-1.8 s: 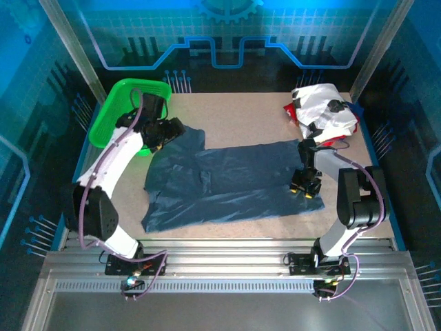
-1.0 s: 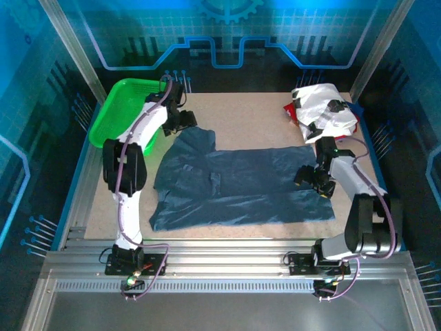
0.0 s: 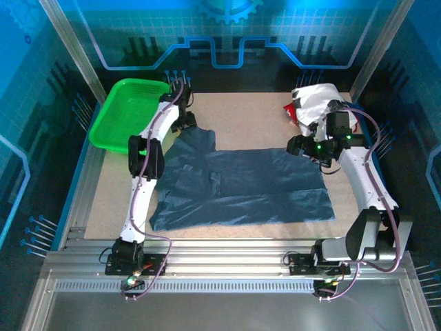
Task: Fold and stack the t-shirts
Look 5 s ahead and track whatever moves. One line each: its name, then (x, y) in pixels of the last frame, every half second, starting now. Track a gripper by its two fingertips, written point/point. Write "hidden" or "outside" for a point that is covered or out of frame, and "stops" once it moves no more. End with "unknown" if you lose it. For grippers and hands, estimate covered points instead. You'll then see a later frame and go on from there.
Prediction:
white t-shirt with black patches: (323, 113) (323, 113) (323, 113) (323, 112) (323, 112) (323, 112) (323, 113) (323, 114) (323, 116) (322, 120) (321, 124)
robot's left gripper: (179, 130)/(190, 127) (182, 128)/(191, 125) (189, 128)/(189, 128) (186, 123)/(186, 123) (184, 122)/(184, 122) (182, 127)/(183, 127) (181, 125)/(182, 125) (180, 127)/(180, 127) (175, 131)/(176, 131) (173, 138)/(174, 138) (175, 138)/(175, 138)
robot's right gripper: (290, 149)/(311, 158) (288, 153)/(308, 161) (294, 149)/(313, 155) (302, 147)/(313, 149) (304, 146)/(314, 148) (306, 147)/(312, 148) (307, 147)/(309, 148) (311, 144)/(312, 144) (314, 145)/(315, 145) stops

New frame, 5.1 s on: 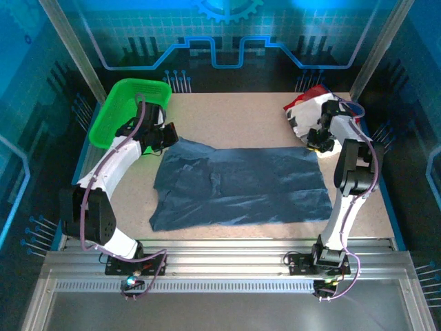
robot's left gripper: (175, 138)/(175, 138) (174, 138)/(174, 138) (173, 141)/(173, 141) (173, 145)/(173, 145) (171, 142)/(171, 142) (166, 139)/(166, 139) (162, 145)/(162, 145) (161, 147)/(161, 147) (161, 147)/(161, 147) (162, 148)/(163, 147) (164, 146)/(165, 146)
robot's right gripper: (311, 148)/(314, 149) (308, 153)/(312, 154) (313, 148)/(314, 149) (305, 155)/(313, 158) (317, 119)/(338, 126) (323, 119)/(343, 121) (327, 118)/(333, 118) (330, 105)/(330, 105) (326, 93)/(331, 95) (321, 84)/(341, 94) (290, 124)/(310, 130)

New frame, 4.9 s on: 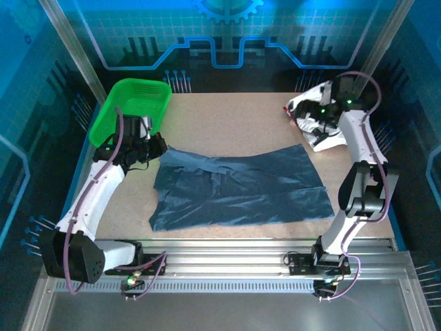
dark blue t-shirt: (236, 188) (236, 188) (236, 188) (236, 188) (236, 188) (236, 188) (236, 188) (237, 187) (240, 191) (239, 197) (238, 199)
robot's left gripper: (164, 146)/(165, 146) (164, 146)/(164, 146) (163, 147)/(164, 147) (163, 147)/(163, 147) (162, 148)/(162, 147) (161, 149)/(162, 149) (161, 149)/(162, 149) (162, 150)/(162, 150) (158, 163)/(159, 163) (154, 195)/(154, 195) (155, 209)/(155, 209)
robot's right gripper: (299, 113)/(321, 120) (285, 145)/(298, 149) (290, 141)/(303, 145) (294, 147)/(302, 148) (297, 145)/(298, 145) (295, 145)/(303, 147) (298, 146)/(298, 146) (300, 136)/(300, 136) (306, 150)/(306, 150) (314, 175)/(315, 175) (318, 187)/(318, 187)

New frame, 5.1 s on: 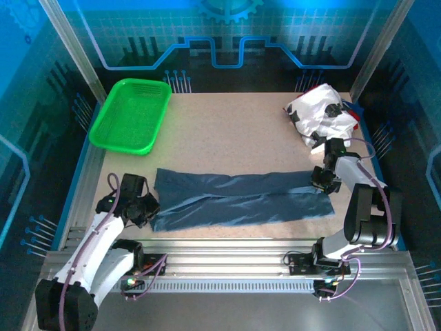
dark blue t-shirt: (238, 199) (238, 199) (238, 199) (238, 199) (238, 199) (238, 199) (238, 199) (242, 191) (239, 174) (237, 165) (237, 162)
robot's left gripper: (156, 211)/(156, 211) (151, 196)/(164, 185) (170, 195)/(183, 191) (180, 194)/(190, 192) (191, 196)/(192, 196) (197, 217)/(206, 218) (180, 206)/(190, 202) (189, 191)/(195, 190) (201, 141)/(207, 140) (201, 125)/(205, 122) (210, 114)/(214, 110)
robot's right gripper: (316, 186)/(321, 188) (314, 170)/(331, 179) (285, 184)/(304, 192) (285, 186)/(303, 194) (285, 187)/(303, 194) (285, 187)/(303, 194) (283, 182)/(301, 187) (282, 193)/(296, 193) (259, 197)/(274, 197) (244, 202)/(259, 211) (224, 182)/(239, 191)

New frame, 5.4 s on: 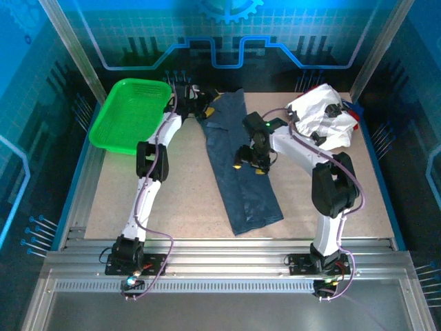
dark blue t-shirt: (237, 160) (237, 160) (237, 160) (237, 160) (237, 160) (237, 160) (236, 158) (234, 155) (233, 153) (231, 150) (231, 148)
robot's left gripper: (212, 109)/(218, 97) (207, 102)/(219, 88) (216, 219)/(232, 212) (228, 233)/(241, 227) (230, 232)/(241, 227) (237, 226)/(241, 225) (243, 218)/(243, 218) (227, 231)/(228, 231) (223, 218)/(223, 218) (214, 179)/(214, 179) (214, 162)/(214, 162)
robot's right gripper: (239, 167)/(256, 172) (266, 203)/(285, 206) (272, 207)/(288, 212) (270, 209)/(285, 214) (269, 212)/(283, 216) (278, 214)/(281, 215) (273, 214)/(274, 214) (274, 224)/(275, 224) (270, 214)/(270, 214) (260, 170)/(261, 171) (258, 156)/(258, 156)

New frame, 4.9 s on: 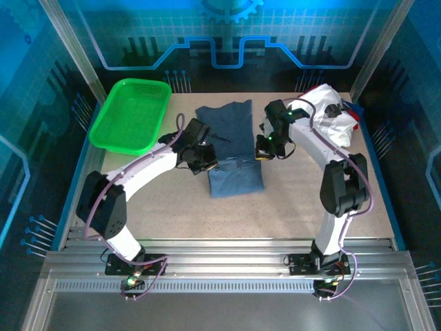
dark blue t-shirt: (231, 148) (231, 146) (231, 146) (231, 146) (231, 145) (230, 146) (229, 151) (232, 156) (235, 162) (237, 163) (237, 159)
robot's left gripper: (214, 164)/(214, 164) (211, 152)/(218, 147) (196, 119)/(207, 108) (205, 193)/(218, 185) (211, 193)/(223, 185) (220, 183)/(221, 182) (217, 200)/(218, 200) (222, 226)/(223, 226) (221, 206)/(222, 205) (219, 169)/(220, 168) (215, 146)/(215, 146)
robot's right gripper: (258, 158)/(259, 158) (249, 142)/(255, 144) (253, 111)/(264, 119) (256, 176)/(269, 183) (253, 178)/(265, 185) (256, 183)/(257, 183) (260, 194)/(261, 194) (268, 221)/(268, 222) (265, 202)/(266, 202) (262, 163)/(262, 163) (256, 141)/(256, 142)

